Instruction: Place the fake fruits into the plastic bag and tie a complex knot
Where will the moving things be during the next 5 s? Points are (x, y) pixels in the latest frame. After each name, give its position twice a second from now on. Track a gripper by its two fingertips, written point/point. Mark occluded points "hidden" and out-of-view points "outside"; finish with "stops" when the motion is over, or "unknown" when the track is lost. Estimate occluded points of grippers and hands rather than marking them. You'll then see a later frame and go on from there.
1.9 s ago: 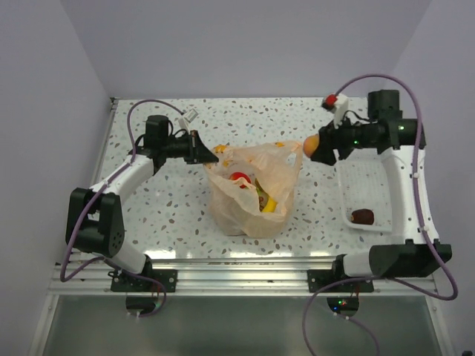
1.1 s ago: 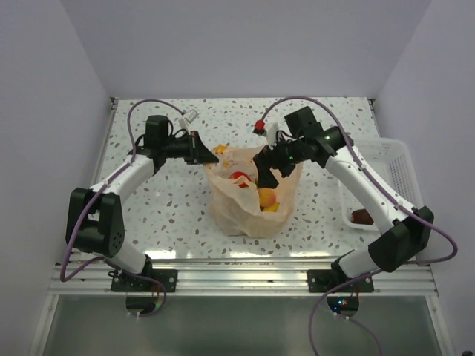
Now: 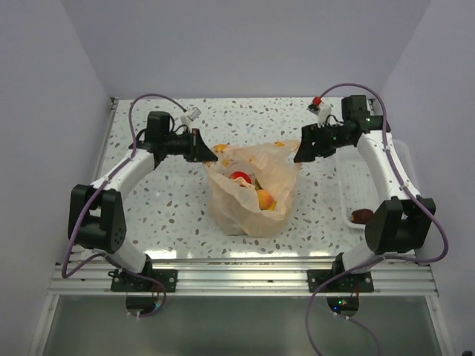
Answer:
translucent orange plastic bag: (253, 189) (252, 185) (253, 187) (254, 188) (255, 189) (255, 190) (255, 190) (255, 182) (256, 173) (252, 172) (250, 181)
robot's left gripper: (217, 158)/(217, 158) (207, 131)/(215, 136) (238, 141)/(245, 157) (247, 165)/(248, 185) (251, 177)/(247, 194) (245, 181)/(241, 196) (241, 181)/(239, 190) (243, 159)/(243, 159) (212, 125)/(212, 125) (189, 130)/(189, 130) (191, 152)/(191, 152)
robot's right gripper: (294, 160)/(307, 155) (292, 159)/(292, 159) (294, 152)/(294, 152) (293, 157)/(293, 157) (293, 158)/(293, 158) (293, 160)/(293, 160) (293, 160)/(293, 160) (302, 154)/(302, 154) (314, 132)/(314, 132) (319, 144)/(319, 144) (312, 180)/(312, 180)

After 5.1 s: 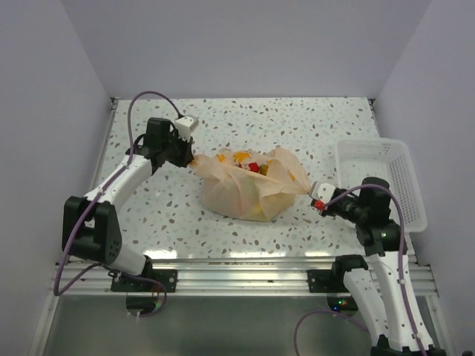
robot's left gripper: (192, 158)/(192, 158) (196, 171)/(196, 171) (197, 153)/(197, 153) (183, 129)/(195, 140) (232, 133)/(238, 165) (275, 158)/(276, 189) (287, 175)/(287, 177) (286, 169)/(286, 169) (287, 160)/(287, 160) (272, 146)/(278, 158) (245, 151)/(250, 164)
robot's right gripper: (309, 190)/(309, 190) (306, 213)/(306, 213) (307, 193)/(307, 193) (303, 182)/(303, 182) (300, 179)/(300, 179) (297, 177)/(297, 177) (287, 183)/(291, 159) (286, 184)/(300, 160) (272, 171)/(287, 157) (279, 164)/(279, 164) (280, 168)/(280, 168)

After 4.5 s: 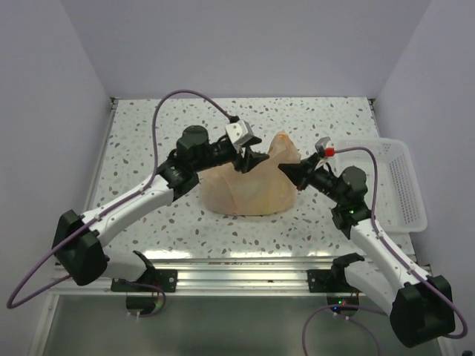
robot's left gripper: (262, 141)/(270, 156) (244, 155)/(250, 168) (250, 171)/(252, 180) (261, 153)/(263, 158) (259, 178)/(260, 183) (251, 157)/(257, 175) (267, 154)/(278, 174) (277, 162)/(277, 162) (280, 162)/(280, 162) (282, 160)/(282, 160) (264, 153)/(271, 165)
robot's right gripper: (279, 164)/(279, 164) (280, 169)/(280, 169) (282, 175)/(282, 175) (282, 180)/(282, 180) (282, 178)/(282, 178) (281, 175)/(281, 175) (280, 174)/(280, 174) (272, 173)/(279, 168) (265, 171)/(272, 166) (267, 165)/(272, 162) (269, 166)/(269, 166)

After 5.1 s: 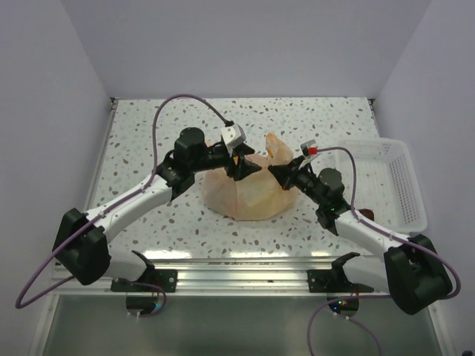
robot's left gripper: (255, 152)/(262, 167) (260, 168)/(262, 180) (268, 176)/(268, 176) (268, 177)/(268, 177) (272, 180)/(272, 180) (256, 157)/(259, 165) (269, 154)/(269, 154) (274, 150)/(274, 150) (229, 123)/(247, 135) (211, 174)/(233, 169) (212, 166)/(232, 157)
robot's right gripper: (269, 166)/(269, 166) (267, 168)/(267, 168) (265, 169)/(269, 167) (262, 167)/(271, 163) (264, 164)/(267, 163) (265, 164)/(265, 164) (259, 169)/(266, 162) (264, 164)/(268, 162) (265, 163)/(265, 163) (261, 168)/(261, 168) (259, 171)/(259, 171)

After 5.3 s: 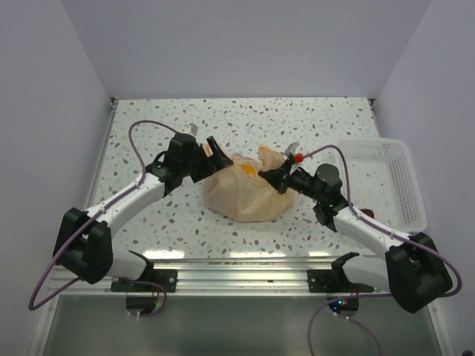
translucent orange plastic bag: (249, 186) (249, 183) (252, 190) (251, 191) (250, 190) (250, 190) (251, 193) stops
robot's left gripper: (212, 172)/(232, 162) (235, 155)/(235, 155) (239, 178)/(239, 180) (238, 159)/(244, 180) (228, 150)/(241, 173) (245, 171)/(245, 172) (252, 178)/(252, 178) (254, 178)/(254, 179) (258, 183)/(257, 185) (260, 175)/(256, 183) (233, 165)/(229, 180)
robot's right gripper: (258, 172)/(258, 172) (257, 173)/(257, 173) (258, 172)/(258, 172) (258, 177)/(258, 177) (259, 177)/(259, 177) (258, 178)/(258, 178) (256, 184)/(257, 181) (253, 194)/(257, 179) (252, 191)/(256, 180) (253, 185)/(253, 185) (253, 184)/(253, 184)

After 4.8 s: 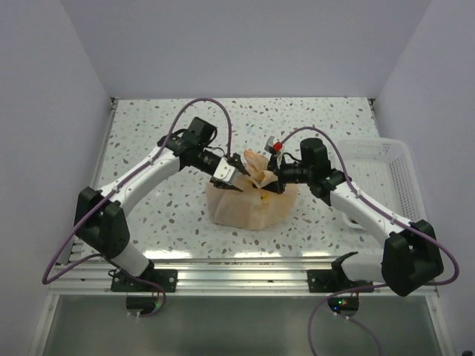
robot's left gripper: (250, 176)/(243, 191) (231, 139)/(230, 158) (250, 138)/(247, 153) (249, 156)/(249, 159) (237, 157)/(237, 157) (231, 151)/(231, 151) (238, 156)/(238, 156) (238, 157)/(238, 157) (237, 158)/(237, 158) (236, 160)/(236, 160) (255, 189)/(255, 189)
robot's right gripper: (253, 184)/(253, 184) (253, 184)/(253, 184) (253, 184)/(253, 184) (253, 185)/(253, 185) (253, 182)/(253, 181) (252, 186)/(256, 177) (251, 183)/(259, 163) (251, 180)/(260, 160) (257, 167)/(258, 165) (257, 165)/(258, 164) (259, 168)/(259, 168)

